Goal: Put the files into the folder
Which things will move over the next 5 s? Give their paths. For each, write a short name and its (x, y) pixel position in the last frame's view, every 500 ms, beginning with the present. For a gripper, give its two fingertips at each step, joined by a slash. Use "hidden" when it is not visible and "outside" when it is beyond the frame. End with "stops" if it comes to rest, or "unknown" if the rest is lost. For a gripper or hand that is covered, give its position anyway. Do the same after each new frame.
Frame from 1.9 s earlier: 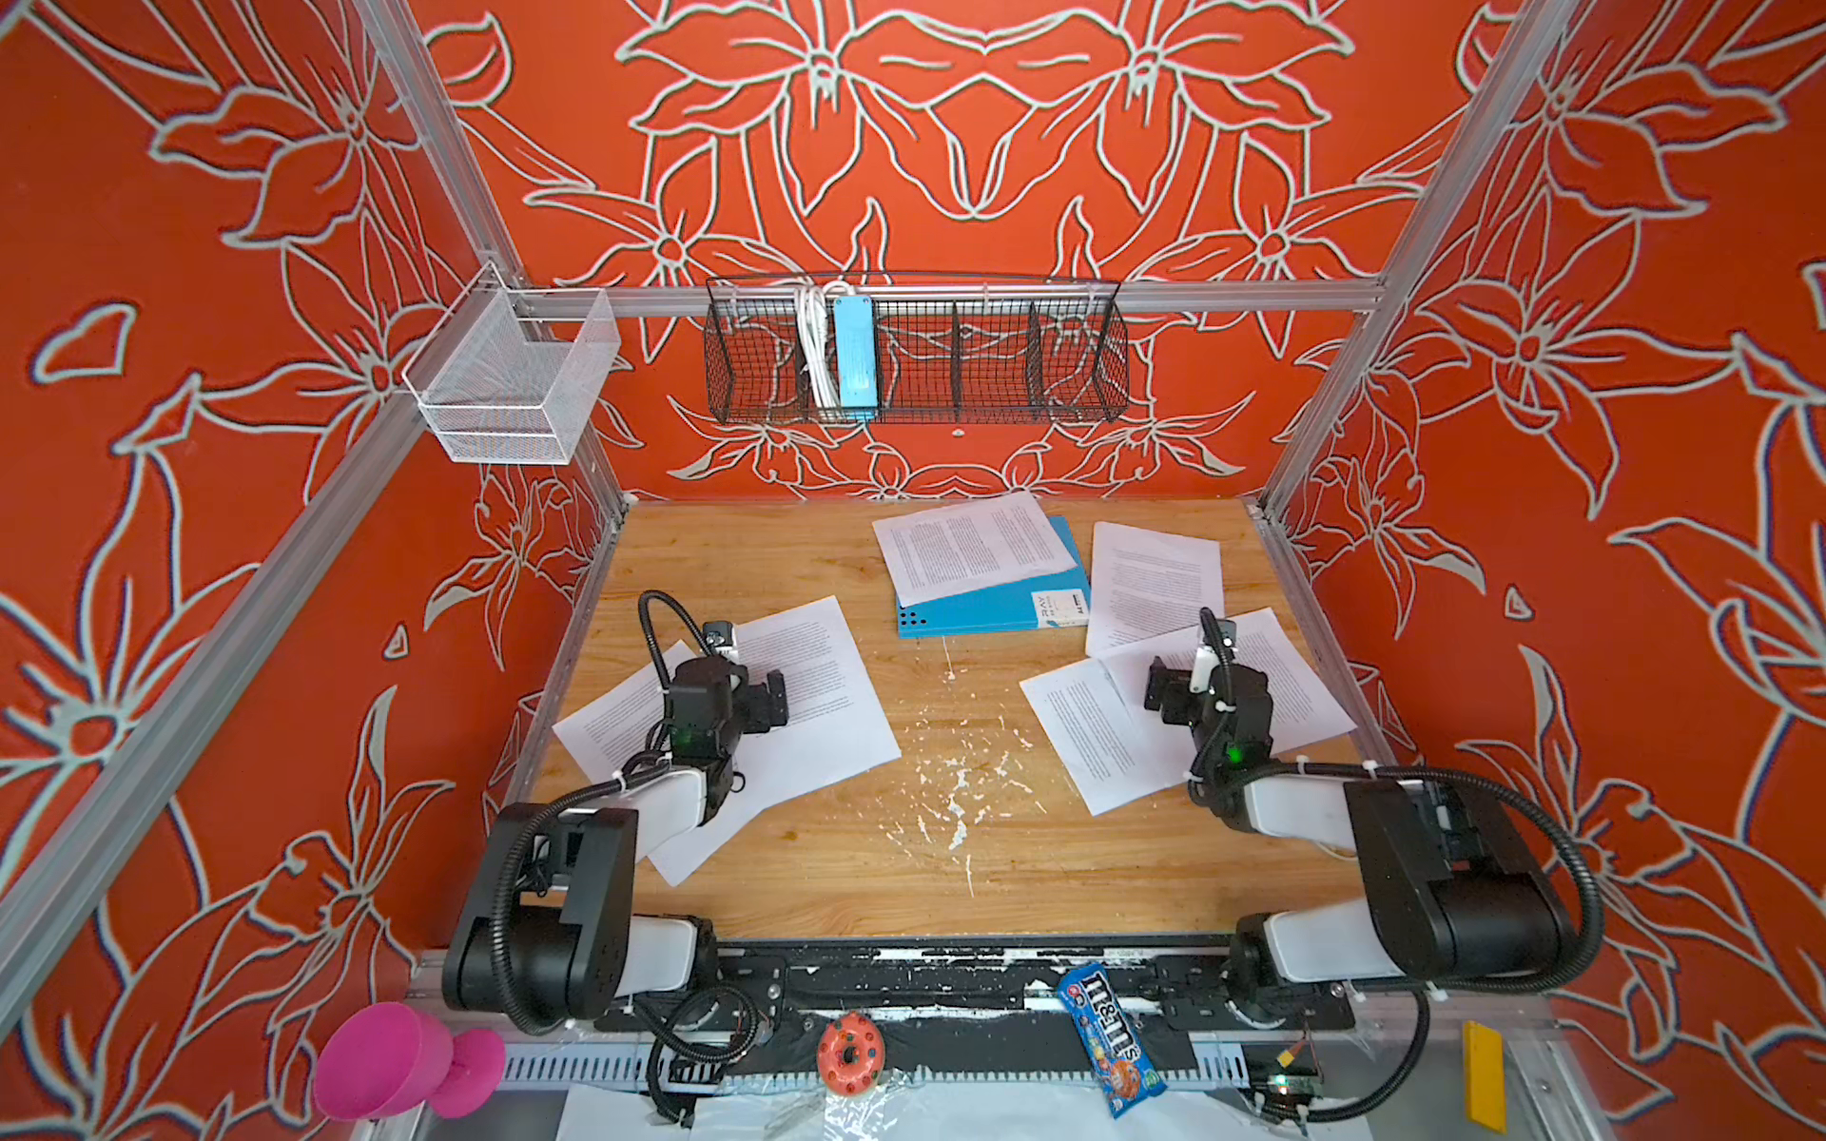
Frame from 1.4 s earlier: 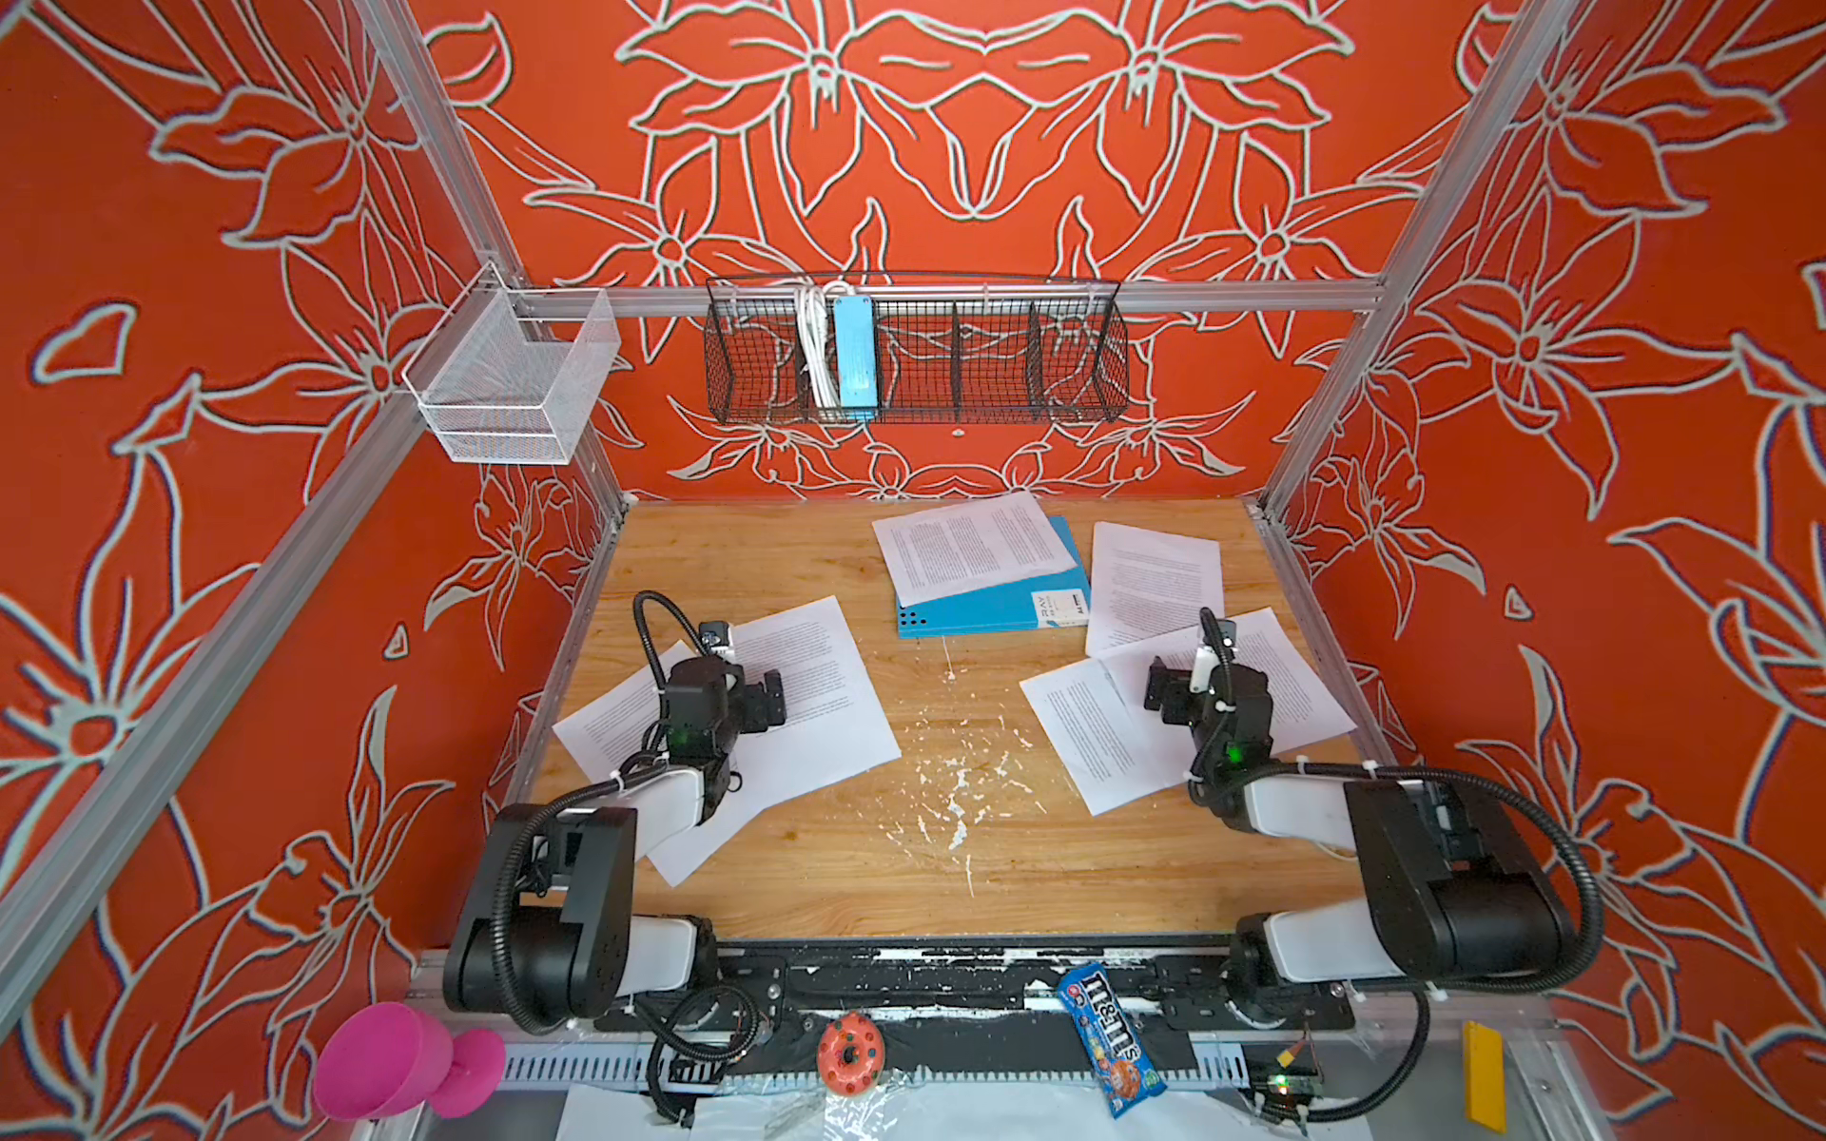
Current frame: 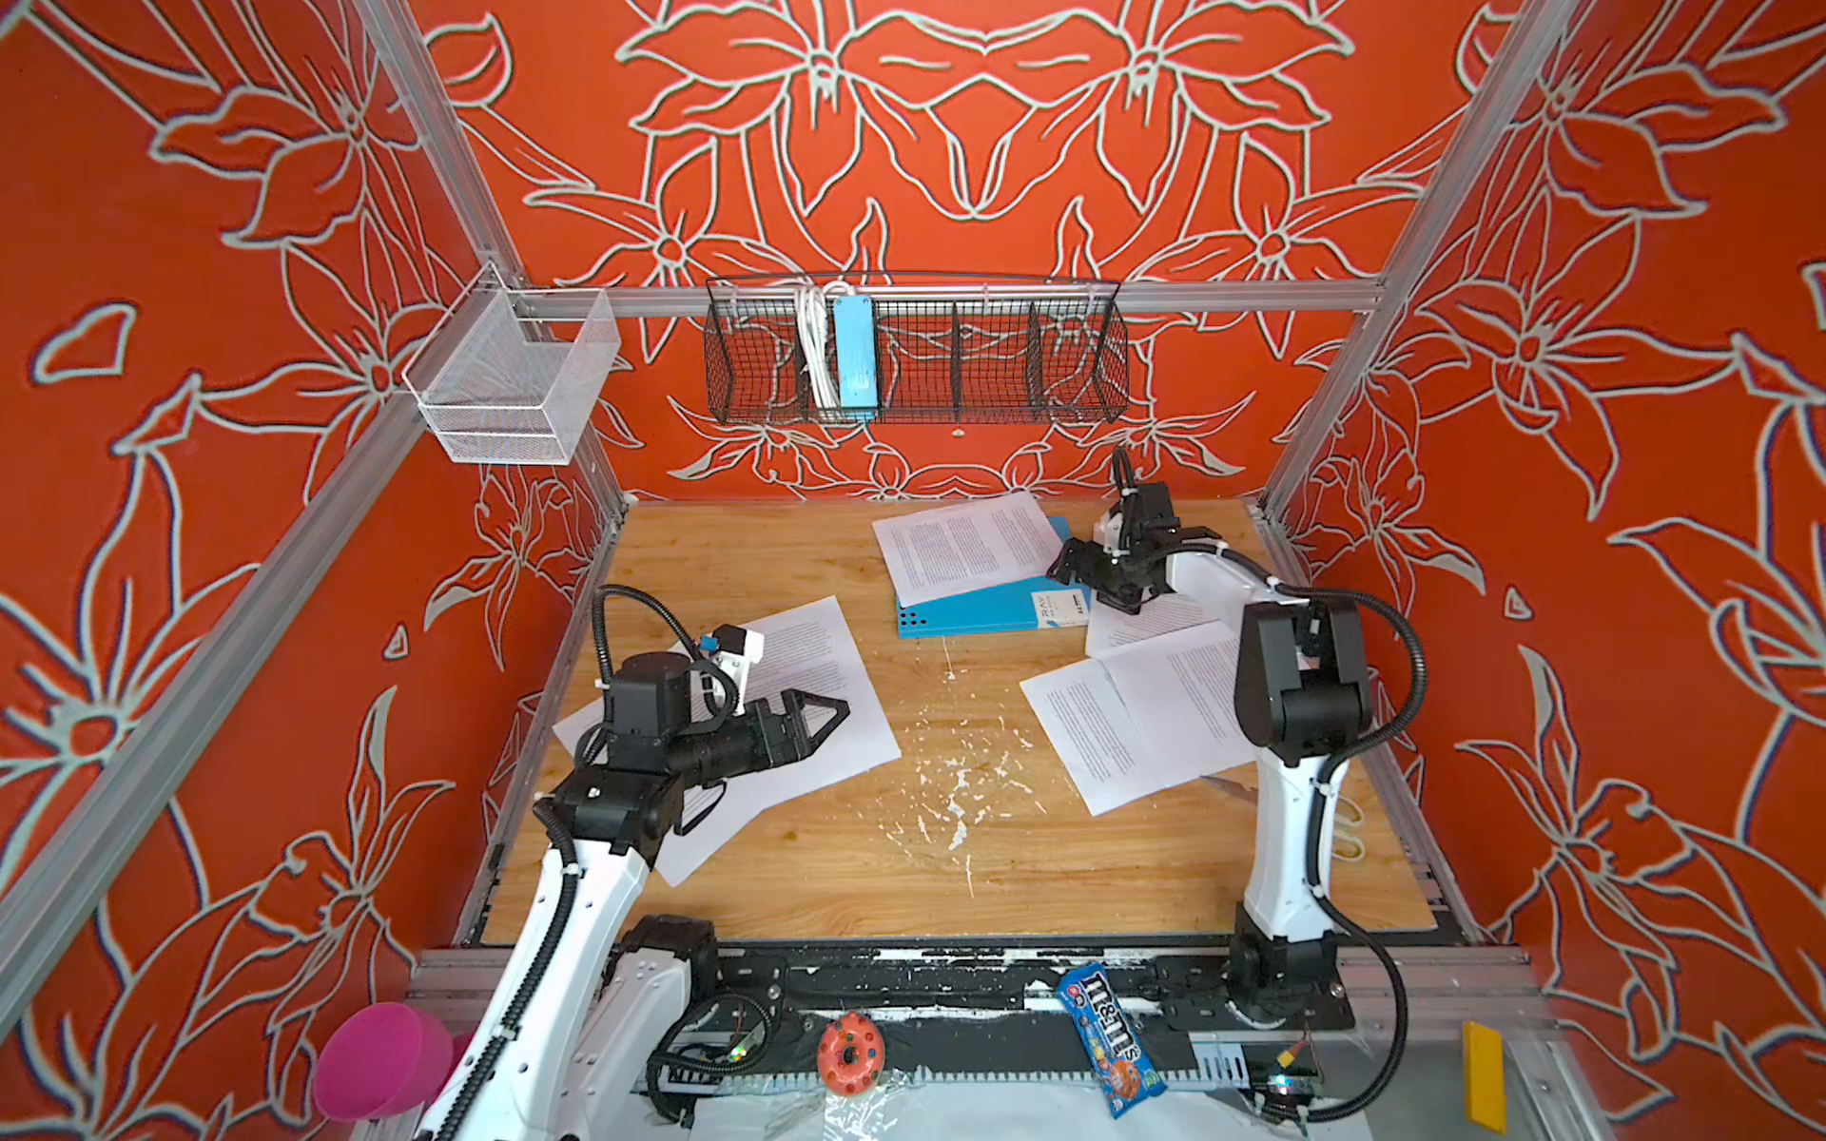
blue folder with black interior: (987, 582) (987, 582) (987, 582) (987, 582) (984, 582) (972, 583) (955, 584) stops
printed paper sheet: (973, 545) (973, 545) (973, 545) (973, 545) (968, 545) (956, 546) (943, 547) stops
right gripper: (1050, 568)/(1081, 599) (1071, 569)/(1087, 603) (1071, 563)/(1084, 593) (1050, 548)/(1065, 570) (1037, 549)/(1052, 567) (1030, 565)/(1046, 582) (1026, 584)/(1040, 601) (1031, 593)/(1047, 610) (1032, 594)/(1049, 611) (1025, 597)/(1039, 610) (1023, 593)/(1034, 606)

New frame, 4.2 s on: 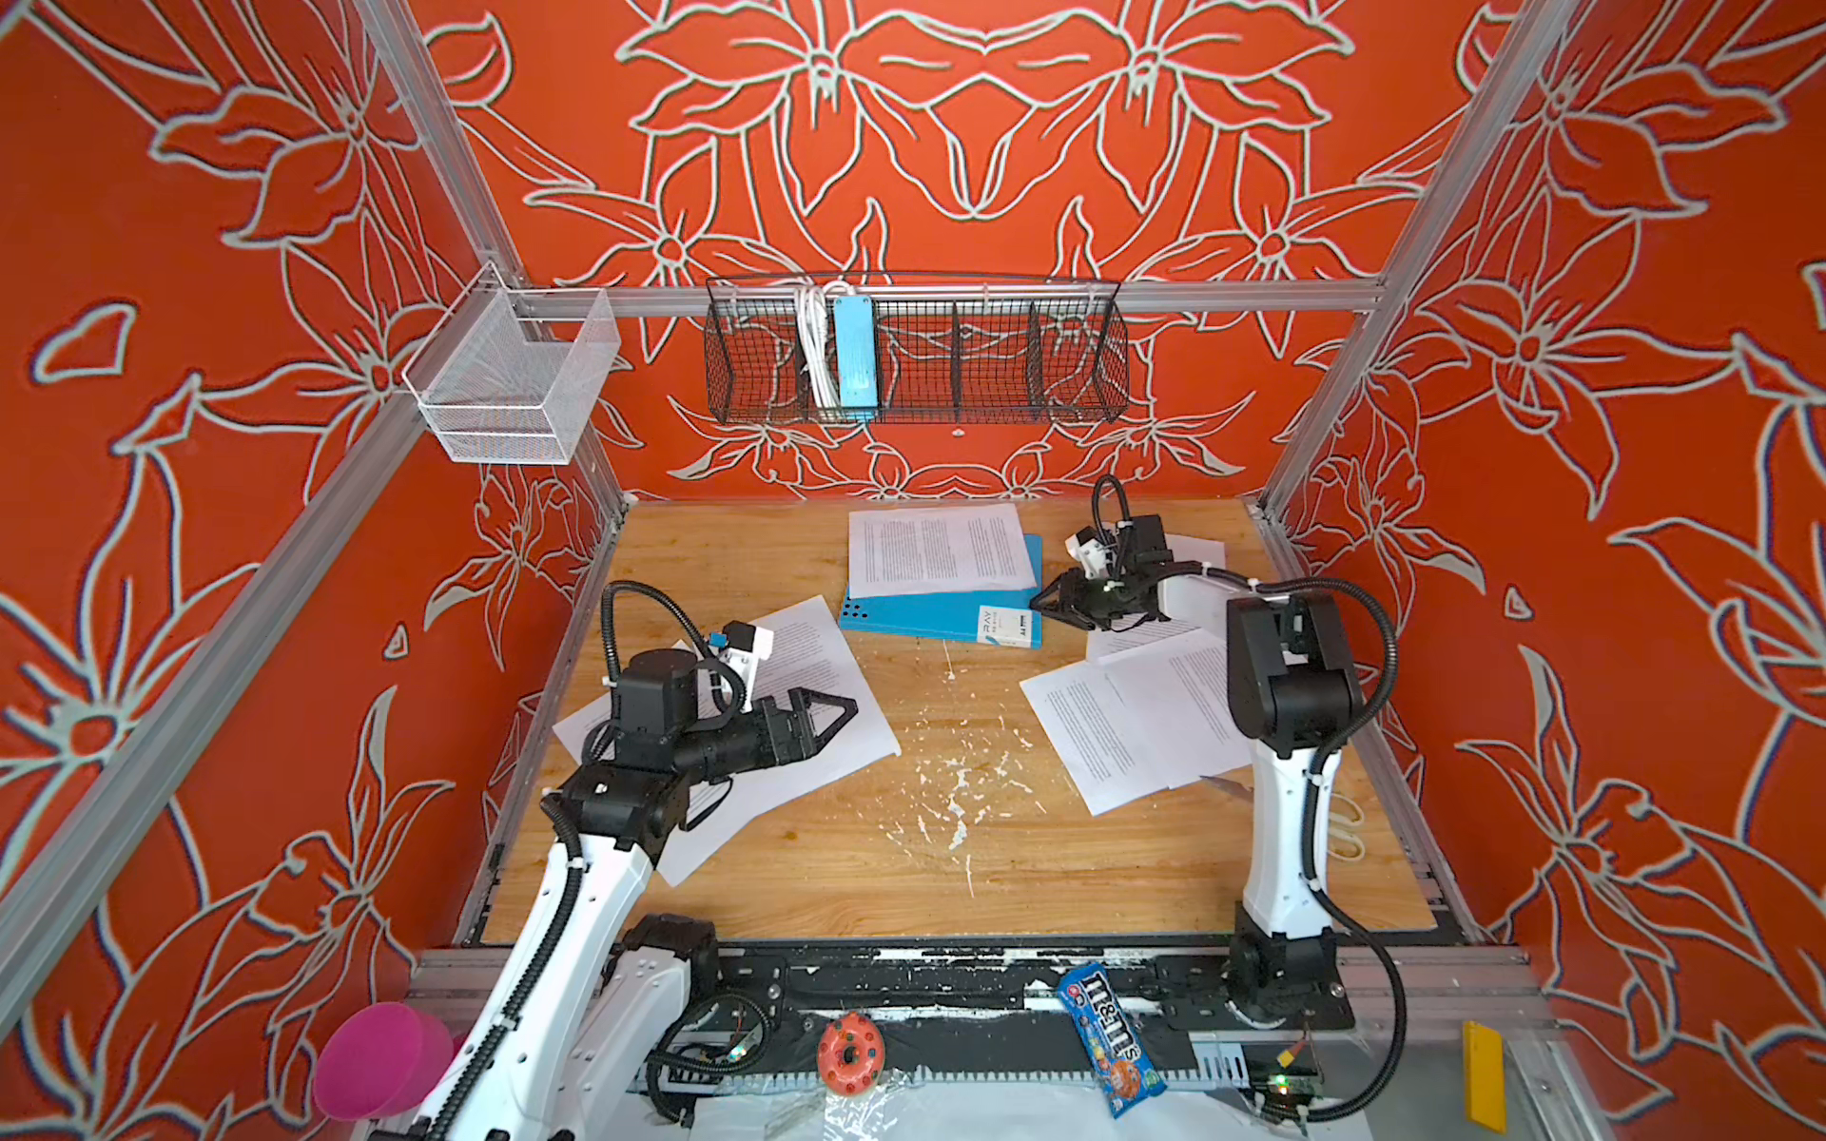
blue folder with black interior: (950, 585) (947, 582) (944, 579) (941, 576) (976, 543) (1028, 550) (1033, 575) (1021, 598) (1003, 607) (1001, 610) (1016, 616)
printed paper sheet: (939, 548) (936, 546) (933, 544) (930, 542) (955, 505) (884, 568) (850, 588) stops
left gripper: (856, 702)/(856, 713) (857, 702)/(857, 713) (858, 702)/(858, 713) (859, 702)/(859, 713) (859, 702)/(859, 713) (859, 704)/(859, 715) (862, 683)/(860, 695) (867, 630)/(853, 655) (883, 533)/(844, 588) (902, 528)/(882, 562) (887, 516)/(887, 551)
right gripper: (1027, 599)/(1041, 613) (1024, 595)/(1037, 609) (1021, 591)/(1032, 604) (1019, 588)/(1027, 599) (1042, 539)/(1048, 548) (1068, 551)/(1073, 562) (1046, 592)/(1051, 603) (1013, 631)/(1018, 643) (993, 647)/(999, 658) (987, 656)/(993, 667) (984, 667)/(993, 682)

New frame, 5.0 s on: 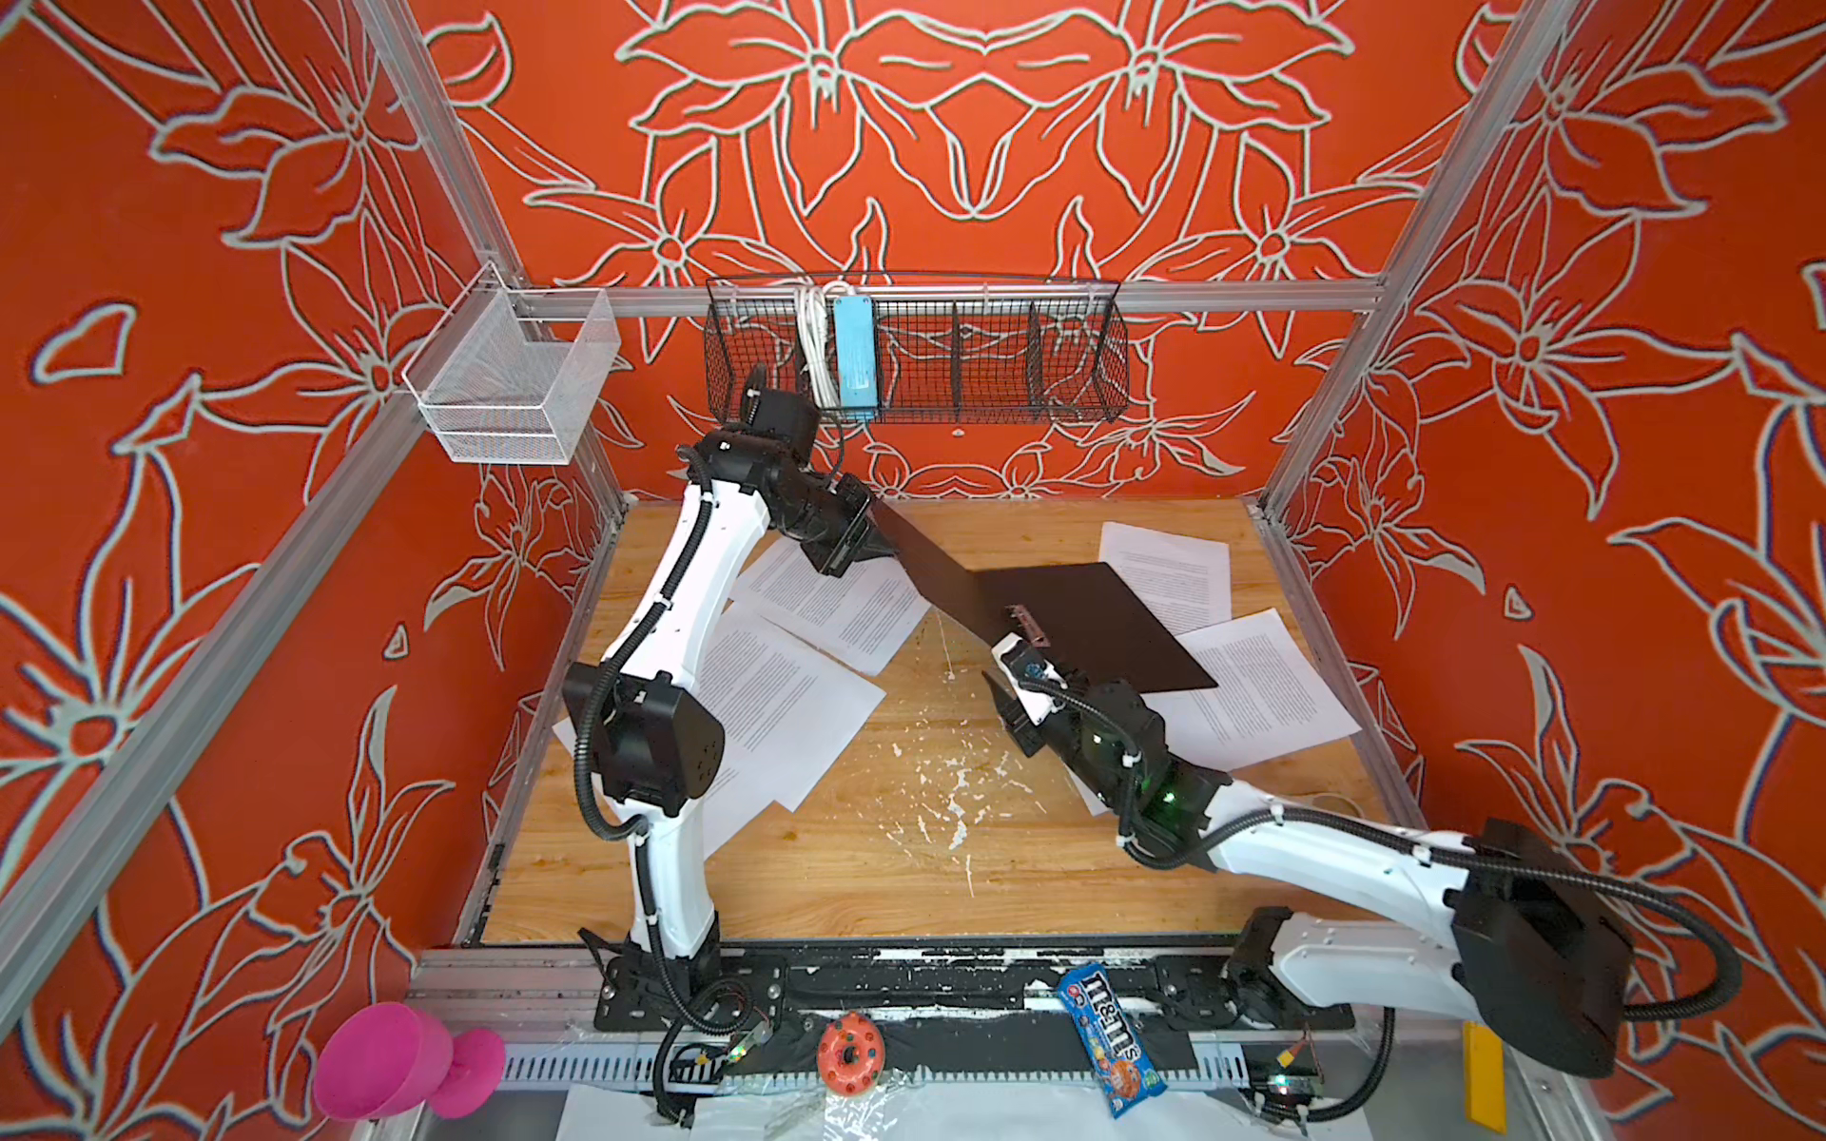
blue folder with black interior: (1016, 616) (1027, 599) (1009, 622) (991, 645) (973, 667) stops
left gripper: (887, 516)/(887, 551) (904, 511)/(902, 528) (881, 547)/(878, 563) (857, 583)/(854, 598) (833, 619)/(830, 633) (807, 617)/(804, 635) (858, 647)/(834, 678) (887, 699)/(862, 739) (893, 713)/(859, 750) stops
right gripper: (984, 667)/(993, 682) (1004, 636)/(1019, 667) (1001, 648)/(1015, 675) (999, 661)/(1011, 683) (996, 673)/(1007, 690) (993, 673)/(1004, 690) (991, 673)/(1003, 690) stops

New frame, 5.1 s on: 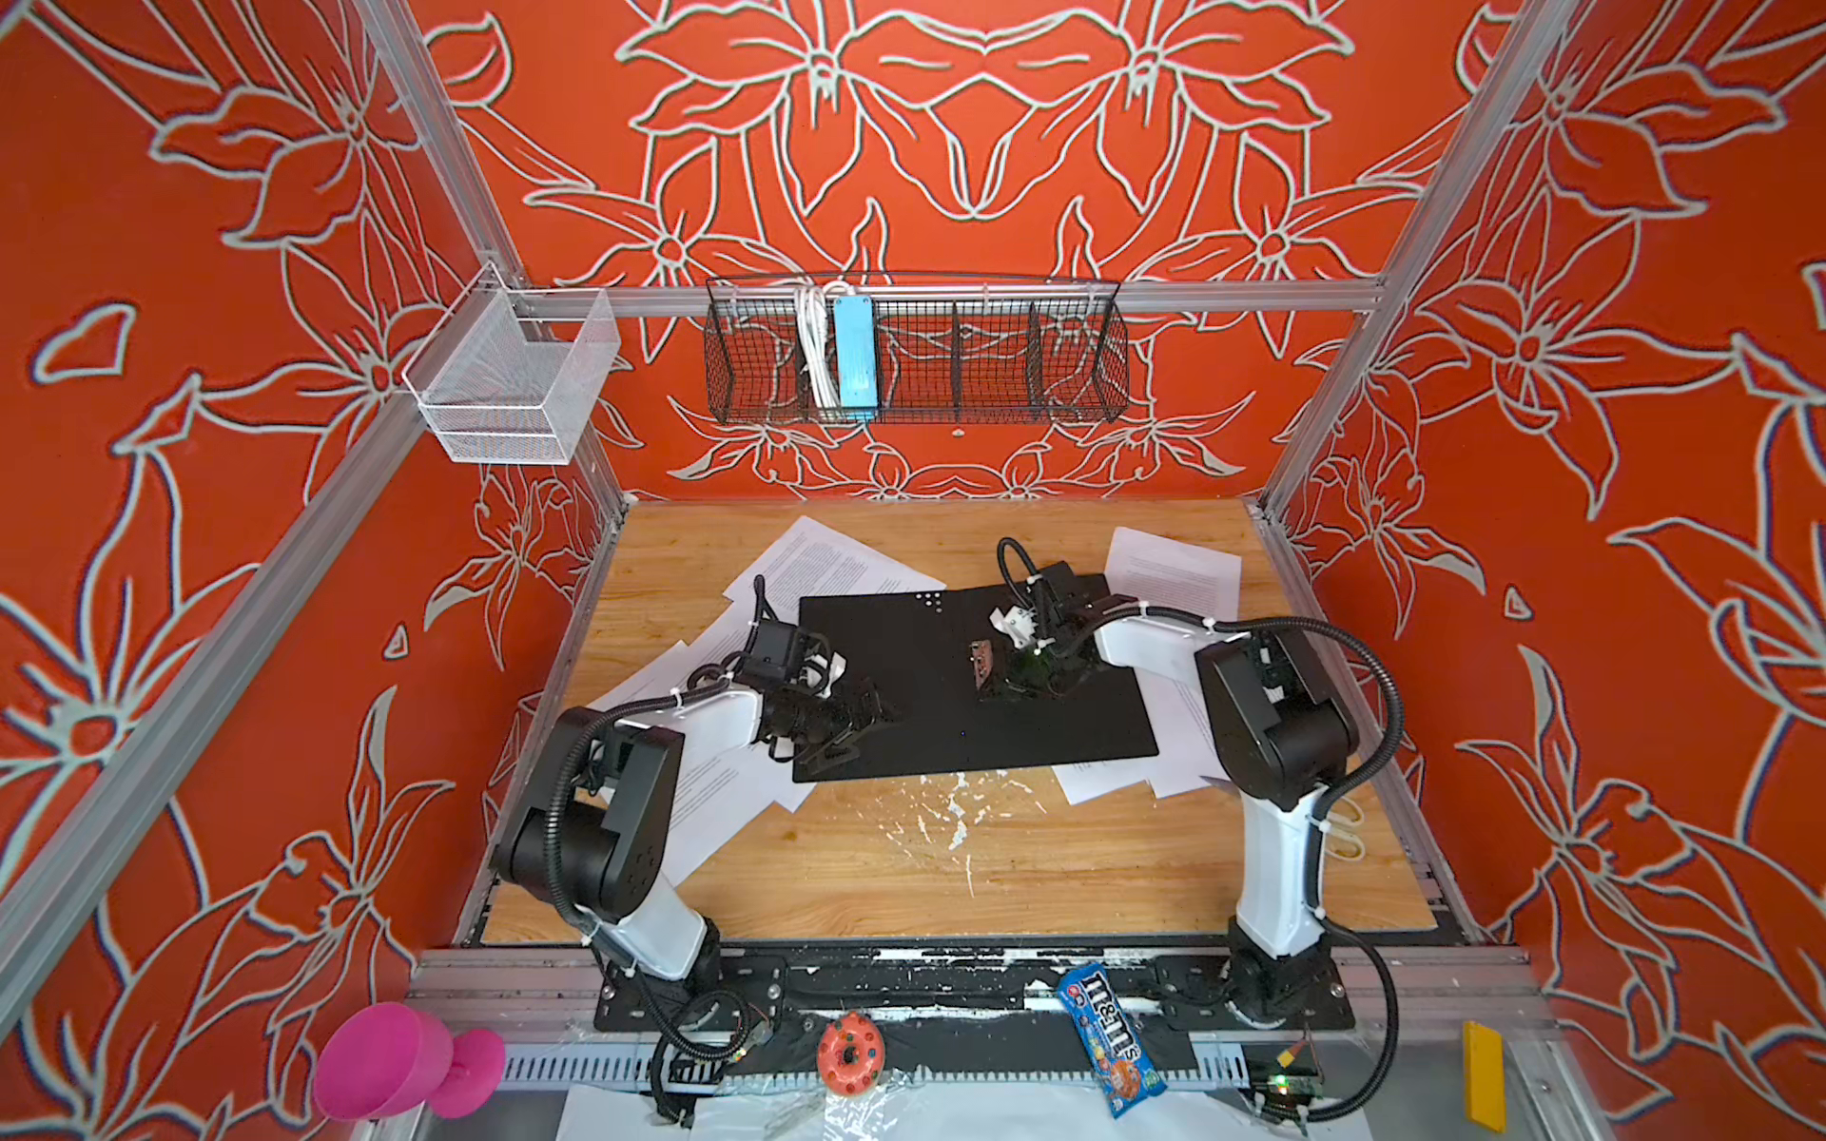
left gripper: (893, 713)/(859, 750) (893, 712)/(859, 749) (893, 710)/(859, 747) (895, 707)/(860, 744) (896, 704)/(862, 741) (901, 702)/(866, 739) (877, 654)/(858, 679) (779, 699)/(744, 760) (735, 702)/(707, 775) stops
right gripper: (979, 682)/(993, 693) (980, 669)/(994, 682) (981, 656)/(996, 670) (986, 667)/(999, 681) (988, 668)/(1000, 682) (973, 603)/(987, 620) (956, 588)/(973, 608) (889, 665)/(904, 690) (864, 702)/(882, 727) (859, 712)/(879, 736) (852, 718)/(877, 738)

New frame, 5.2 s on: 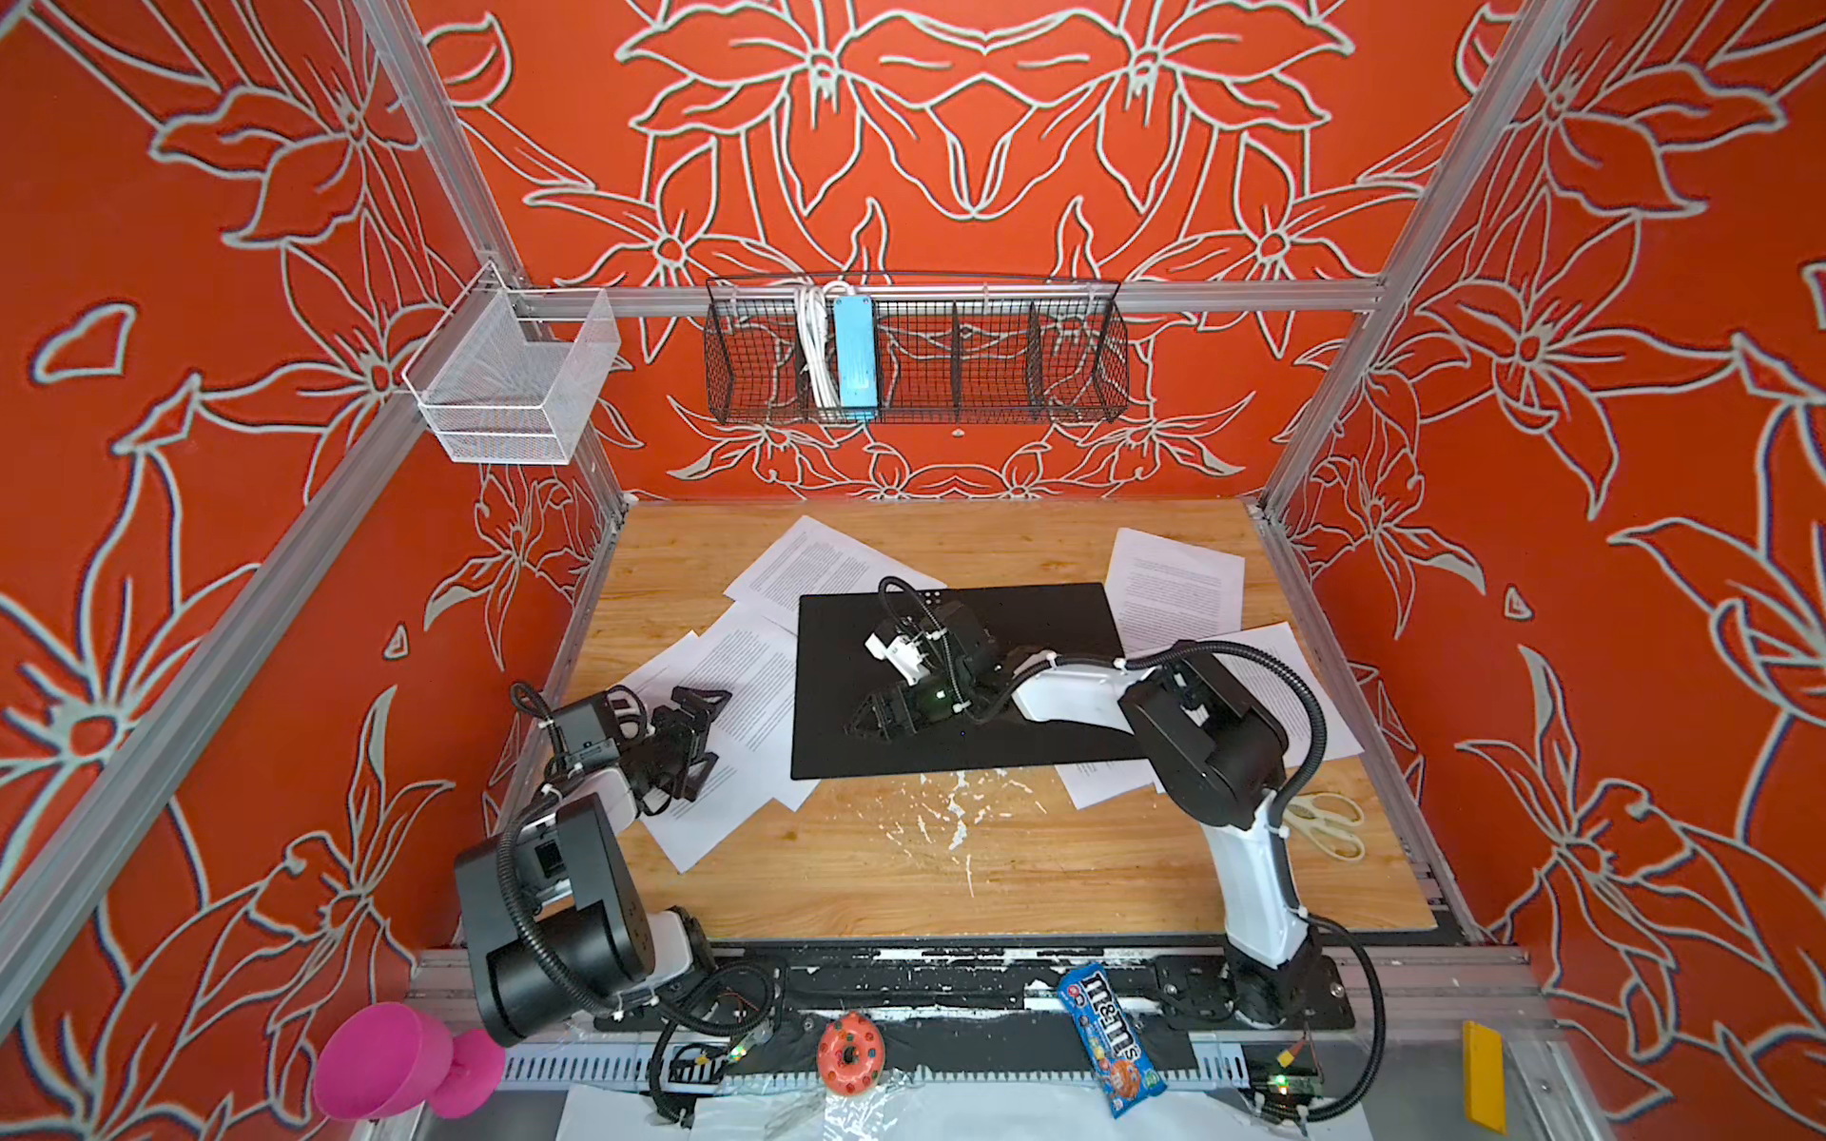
printed paper sheet: (765, 696) (765, 696) (765, 693) (758, 682) (747, 650) (793, 616) (967, 633) (1036, 646) (1006, 674) (981, 705) (964, 713)
left gripper: (730, 693)/(713, 762) (739, 685)/(722, 756) (736, 707)/(725, 747) (728, 715)/(725, 723) (722, 677)/(719, 686) (782, 633)/(779, 641) (969, 615)/(966, 623) (1009, 624)/(1007, 634) (942, 667)/(939, 677) (918, 691)/(914, 702) (902, 699)/(896, 710)
right gripper: (847, 722)/(876, 739) (850, 716)/(879, 736) (850, 716)/(879, 733) (849, 718)/(880, 735) (857, 717)/(889, 732) (904, 670)/(935, 689) (1059, 638)/(1074, 670) (1107, 634)/(1121, 666) (1064, 659)/(1088, 682) (1022, 678)/(1048, 698) (996, 685)/(1021, 702)

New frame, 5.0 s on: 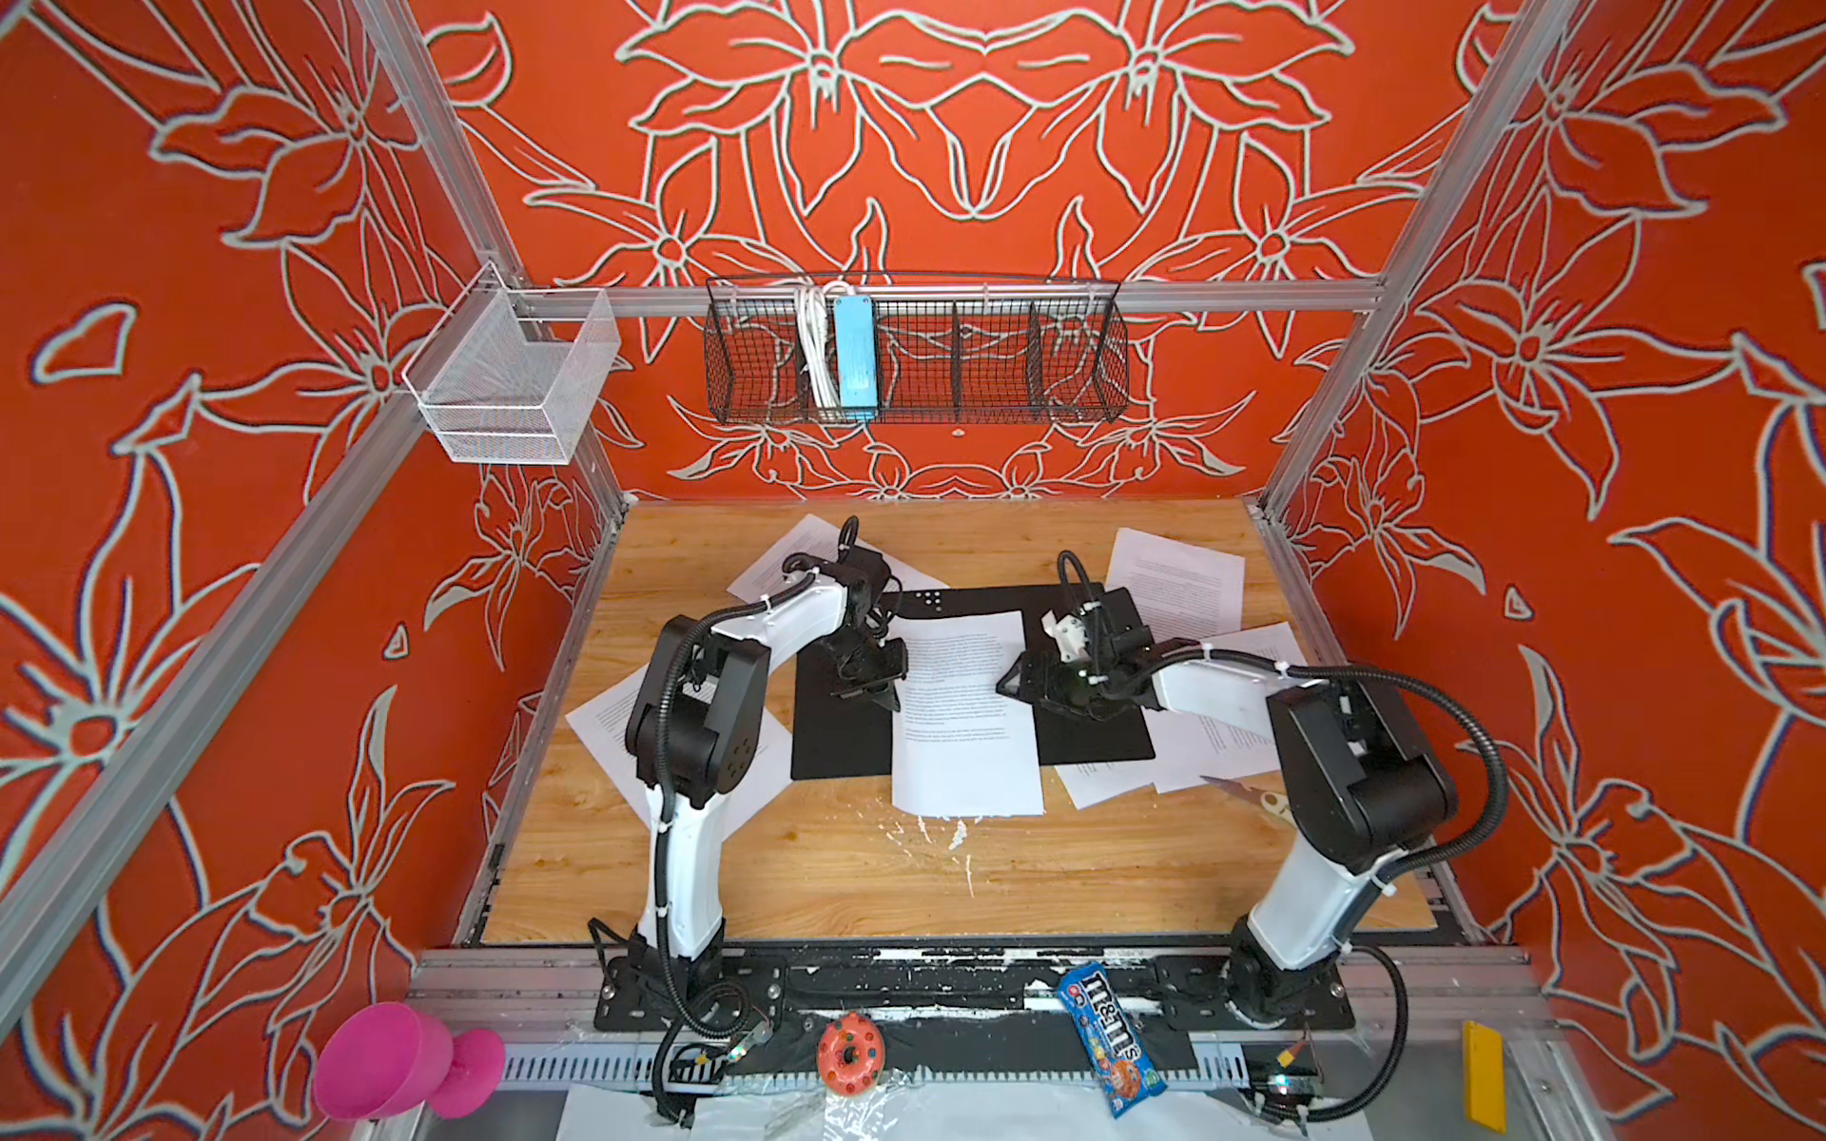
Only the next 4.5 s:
printed paper sheet: (964, 713) (964, 713) (962, 713) (960, 712) (964, 710) (999, 664) (1047, 663) (1068, 667) (1050, 669) (1044, 669)
left gripper: (902, 699)/(896, 710) (900, 705)/(894, 717) (899, 709)/(893, 720) (901, 708)/(895, 720) (907, 702)/(902, 716) (946, 625)/(943, 637) (942, 608)/(939, 621) stops
right gripper: (996, 685)/(1021, 702) (988, 692)/(1013, 706) (991, 689)/(1007, 702) (996, 686)/(1004, 697) (1004, 690)/(1010, 699) (1034, 630)/(1039, 639) (1074, 622)/(1080, 630) stops

